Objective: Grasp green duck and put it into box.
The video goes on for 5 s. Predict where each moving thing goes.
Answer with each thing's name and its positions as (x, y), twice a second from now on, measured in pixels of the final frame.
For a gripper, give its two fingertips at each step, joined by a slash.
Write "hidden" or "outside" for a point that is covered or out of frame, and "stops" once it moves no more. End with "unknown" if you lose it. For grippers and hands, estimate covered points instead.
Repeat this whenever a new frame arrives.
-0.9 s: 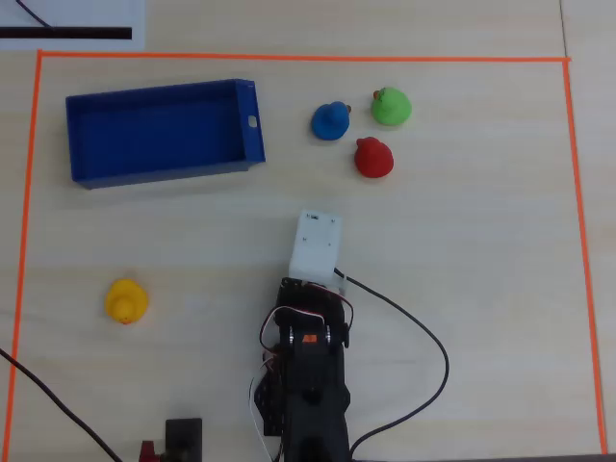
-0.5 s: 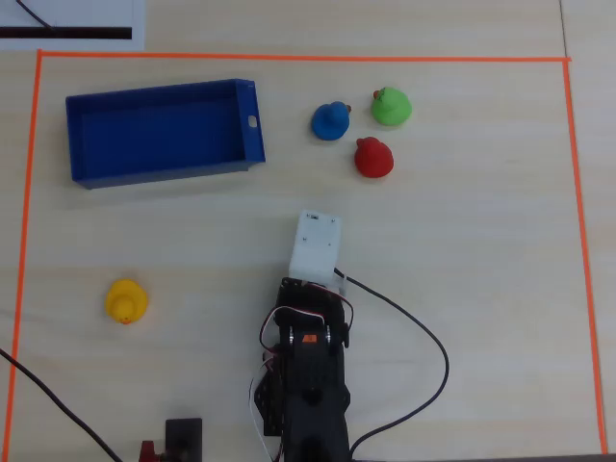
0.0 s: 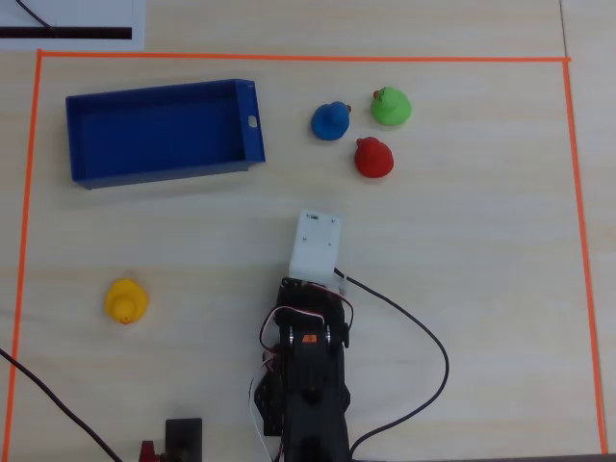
gripper: (305, 285)/(304, 285) (305, 285)/(304, 285) (305, 285)/(304, 285) (305, 285)/(305, 285) (313, 286)/(299, 282) (345, 232)/(313, 215) (394, 134)/(356, 111) (404, 92)/(368, 71) (410, 100)/(377, 81) (409, 102)/(376, 83) (405, 106)/(375, 88)

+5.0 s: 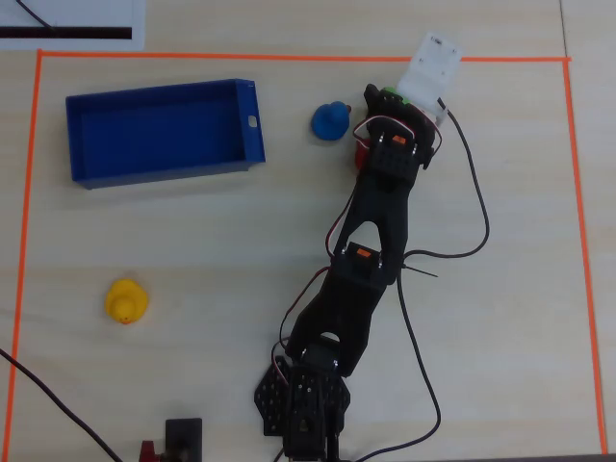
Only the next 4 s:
green rubber duck: (391, 107) (394, 107) hidden hidden hidden (171, 142) stops
gripper: (405, 106)/(375, 88) (401, 107)/(394, 103) (355, 81)/(348, 74) (180, 122)/(171, 118) (167, 121)/(147, 114) (237, 103)/(232, 101) (303, 203)/(303, 203) (304, 258)/(304, 258) (305, 286)/(302, 286)

